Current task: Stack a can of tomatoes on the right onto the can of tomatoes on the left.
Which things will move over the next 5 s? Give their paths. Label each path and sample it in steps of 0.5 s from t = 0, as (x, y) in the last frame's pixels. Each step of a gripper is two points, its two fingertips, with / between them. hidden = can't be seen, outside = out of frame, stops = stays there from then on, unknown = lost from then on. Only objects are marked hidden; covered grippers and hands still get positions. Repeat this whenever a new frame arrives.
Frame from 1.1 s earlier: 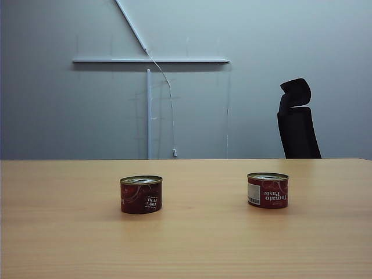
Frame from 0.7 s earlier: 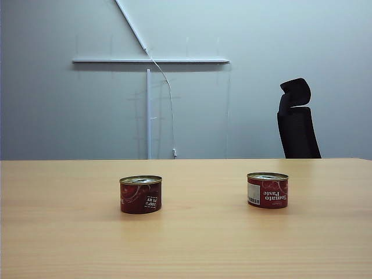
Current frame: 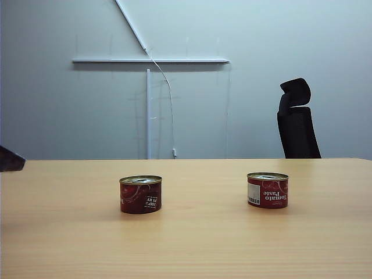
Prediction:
red tomato paste can: (268, 190) (268, 190) (267, 189) (264, 186) (179, 158) (148, 156) (140, 165) stops
robot's left gripper: (23, 165)/(23, 165) (31, 166)/(31, 166) (31, 166)/(31, 166) (31, 166)/(31, 166) (17, 164)/(17, 164) (14, 156)/(14, 156) (13, 156)/(13, 156) (14, 155)/(14, 155) outside outside outside
robot's right gripper: outside (270, 154)/(317, 155) (239, 187)/(285, 184) (248, 183)/(276, 182) (147, 138)/(174, 144) (131, 154)/(159, 155) (121, 164)/(149, 163) (115, 155)/(160, 153) outside/(152, 22) outside outside

